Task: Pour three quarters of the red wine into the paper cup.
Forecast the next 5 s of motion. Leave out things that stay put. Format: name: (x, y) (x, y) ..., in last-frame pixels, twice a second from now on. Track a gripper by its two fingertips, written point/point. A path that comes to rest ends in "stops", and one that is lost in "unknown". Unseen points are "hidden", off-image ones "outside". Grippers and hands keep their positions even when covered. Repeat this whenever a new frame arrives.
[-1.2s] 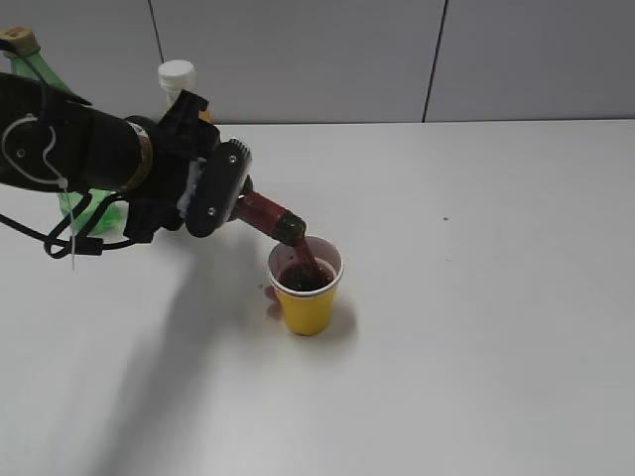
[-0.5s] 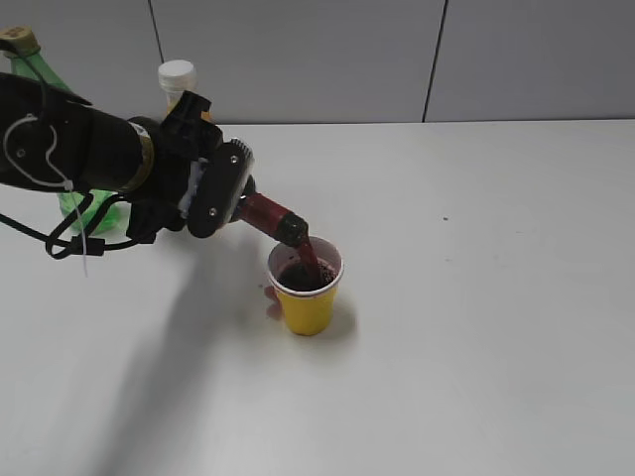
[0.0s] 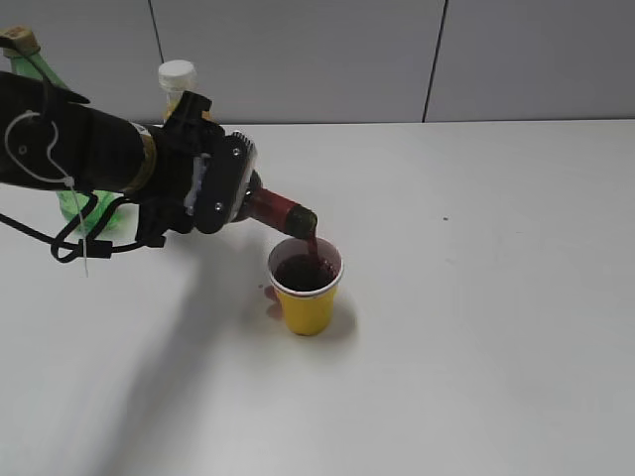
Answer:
dark green wine bottle: (213, 184) (225, 184) (241, 167) (250, 153) (253, 141) (254, 130) (262, 148) (263, 159) stops
robot's left gripper: (230, 158)/(212, 205) (242, 158)/(228, 207) (252, 152)/(248, 203) (260, 132)/(286, 172) (264, 130)/(295, 158) (257, 118)/(290, 145) (266, 132)/(298, 159) (266, 147)/(298, 172) (264, 148)/(296, 172) (264, 148)/(297, 172) (260, 134)/(300, 162)

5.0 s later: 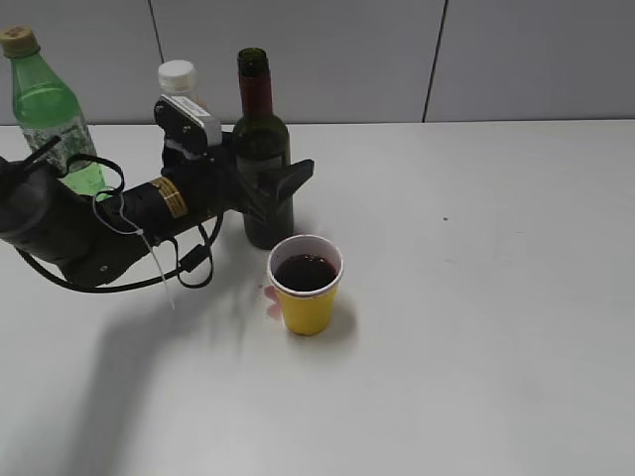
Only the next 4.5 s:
robot's left gripper: (261, 134)/(301, 163) (252, 128)/(292, 158) (227, 129)/(269, 160) (196, 141)/(240, 176) (58, 112)/(116, 157) outside outside stops

